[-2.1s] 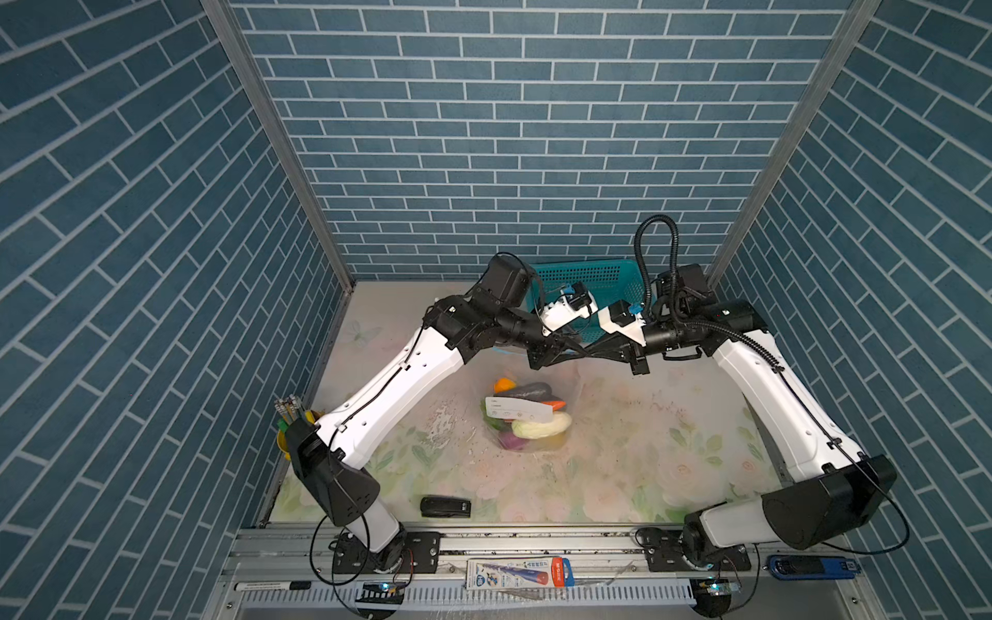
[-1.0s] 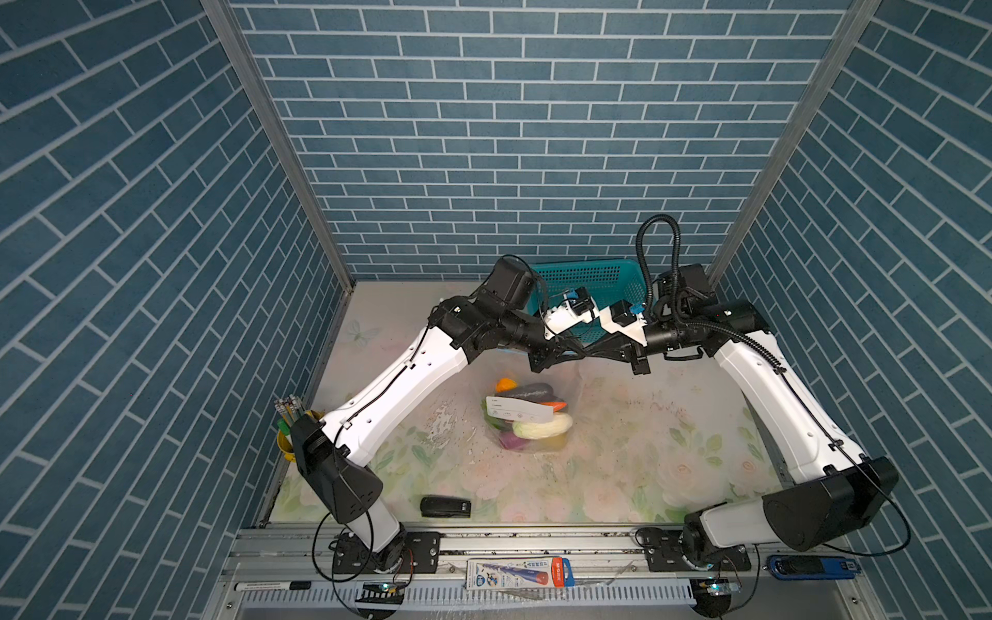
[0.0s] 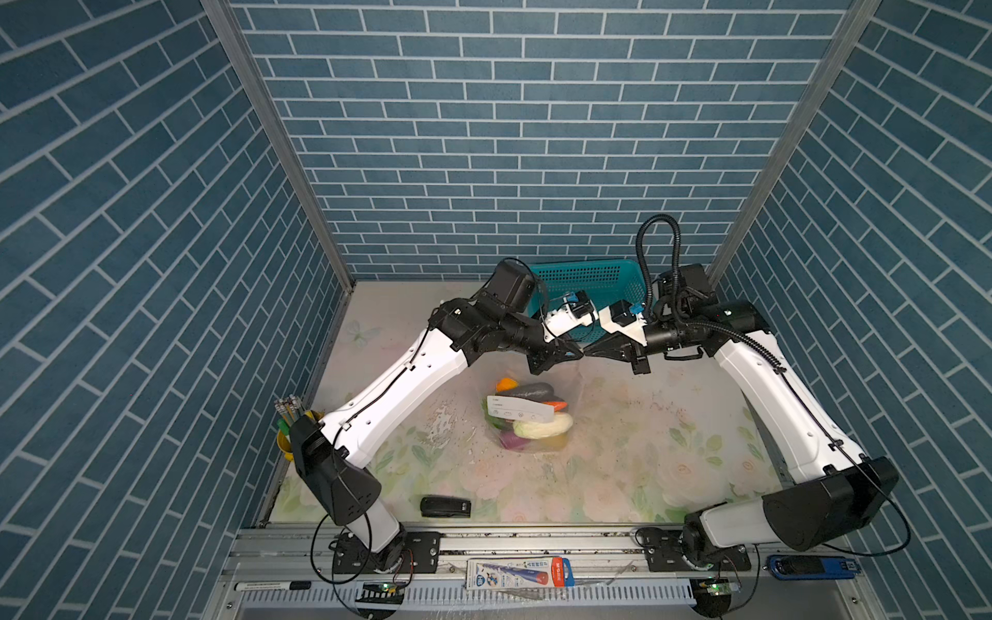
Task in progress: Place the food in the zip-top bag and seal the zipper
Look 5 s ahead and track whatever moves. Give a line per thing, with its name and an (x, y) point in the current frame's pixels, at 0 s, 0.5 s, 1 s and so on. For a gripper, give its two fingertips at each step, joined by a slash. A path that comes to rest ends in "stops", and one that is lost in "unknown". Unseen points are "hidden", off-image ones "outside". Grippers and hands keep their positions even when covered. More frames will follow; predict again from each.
robot's left gripper: (579, 352)/(581, 356) (578, 353)/(579, 356) (573, 354)/(574, 357) (565, 353)/(566, 356) (563, 351)/(564, 354) (562, 355)/(563, 358) (561, 356)/(562, 359) (561, 355)/(562, 358) (559, 356)/(561, 359) stops

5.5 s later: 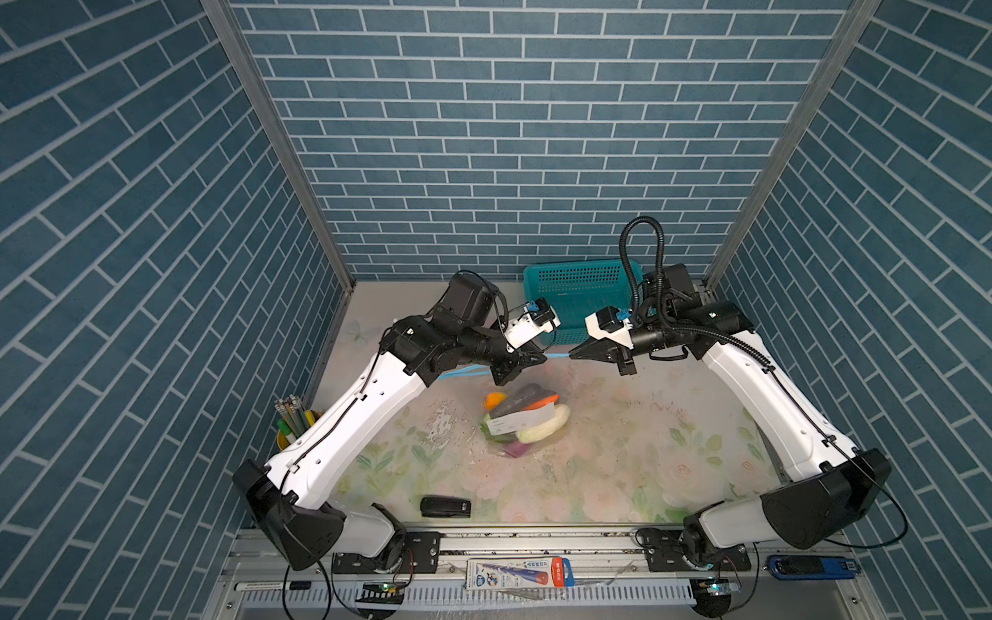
clear zip-top bag with vegetables: (519, 403) (520, 406) (522, 405) (525, 404) (526, 402) (528, 401) (530, 400) (534, 399) (538, 397) stops
robot's left gripper: (542, 356)/(543, 359) (536, 357)/(537, 360) (528, 358)/(530, 361) (524, 360)/(525, 363) (518, 360)/(520, 363) (513, 360)/(514, 363) (509, 363)/(510, 366) (505, 363)/(507, 366) stops
robot's right gripper: (572, 355)/(572, 355) (574, 355)/(574, 354) (577, 353)/(577, 352) (578, 351)/(578, 351) (580, 350)/(580, 349) (582, 347)/(582, 346) (586, 344)/(586, 344) (589, 343)/(589, 342) (594, 339)/(594, 338) (596, 334)/(596, 334) (598, 332)/(598, 332)

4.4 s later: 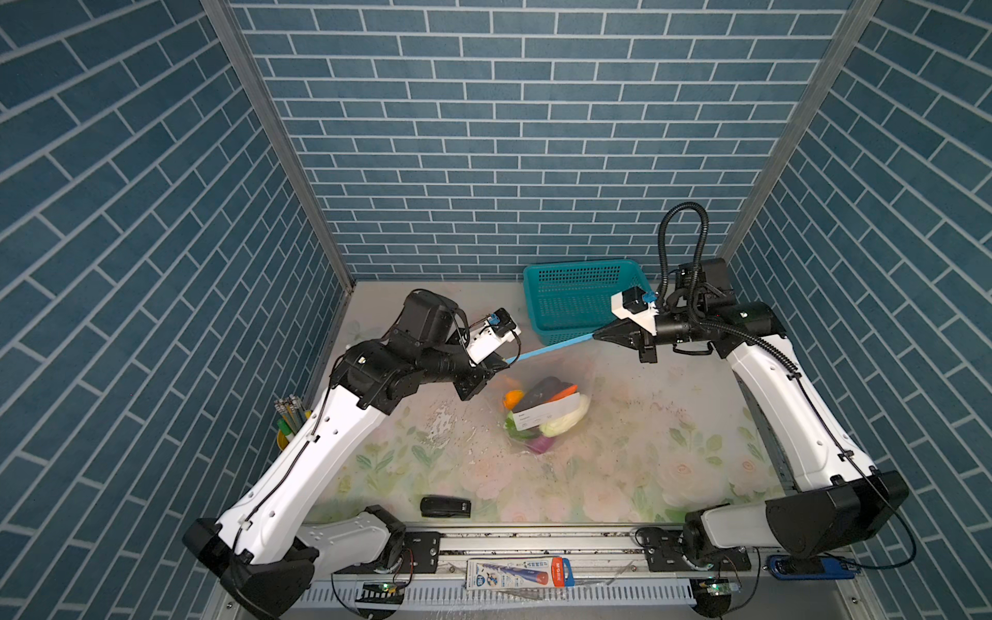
robot's left gripper: (502, 363)/(504, 366) (499, 364)/(501, 367) (495, 369)/(496, 372) (489, 373)/(490, 376) (487, 375)/(488, 378) (484, 376)/(486, 379) (484, 377)/(486, 381) (494, 351)/(511, 373) (528, 332)/(542, 353) (536, 342)/(539, 347) (534, 347)/(534, 348)

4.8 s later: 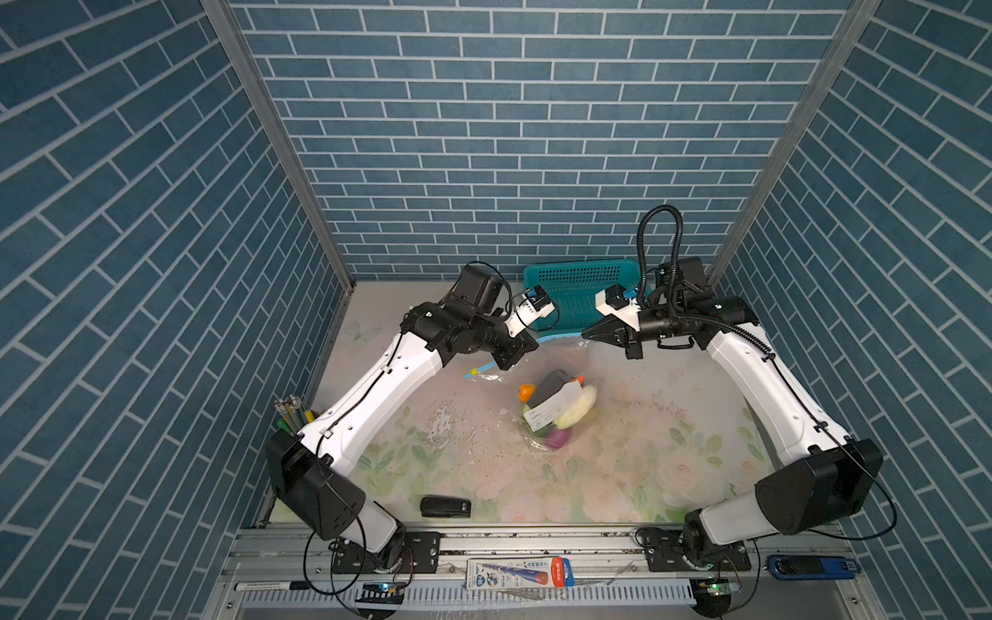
clear zip-top bag with vegetables: (549, 389) (501, 385) (407, 384) (416, 403) (472, 401) (496, 400) stops
robot's left gripper: (536, 346)/(537, 347) (498, 341)/(499, 341) (400, 341)/(400, 341) (468, 363)/(469, 363) (536, 384)/(536, 384) (542, 386)/(570, 387) (486, 354)/(524, 362) (386, 369)/(427, 365) (368, 371)/(406, 367) (373, 369)/(411, 364) (380, 372)/(417, 368)
robot's right gripper: (583, 336)/(583, 335) (589, 338)/(593, 316) (586, 333)/(595, 316) (593, 324)/(605, 309) (601, 326)/(615, 312) (603, 325)/(618, 311) (623, 335)/(642, 326) (653, 369)/(674, 367) (669, 374)/(689, 374) (676, 371)/(697, 374) (664, 366)/(702, 372)

